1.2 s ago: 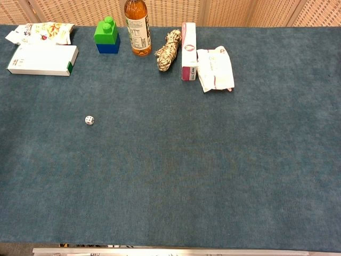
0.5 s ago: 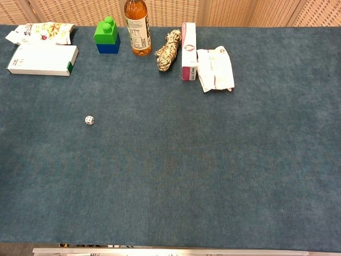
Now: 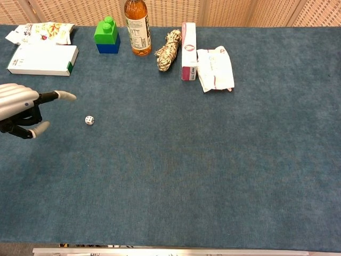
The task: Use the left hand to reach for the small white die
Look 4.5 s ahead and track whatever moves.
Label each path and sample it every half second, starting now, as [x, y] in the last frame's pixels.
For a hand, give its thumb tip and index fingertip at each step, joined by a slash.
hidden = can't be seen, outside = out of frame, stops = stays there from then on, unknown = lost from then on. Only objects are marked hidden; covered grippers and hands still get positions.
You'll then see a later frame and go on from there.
small white die: [90, 121] [90, 121] [90, 121] [92, 121] [98, 122] [103, 124] [105, 124] [112, 124] [120, 125] [120, 125]
left robot hand: [48, 123]/[75, 98] [53, 127]/[77, 118] [56, 127]/[79, 119] [66, 126]/[87, 119] [74, 126]/[95, 119] [78, 128]/[100, 121] [76, 128]/[97, 122] [88, 129]/[109, 124] [94, 125]/[116, 118] [54, 105]/[70, 82]

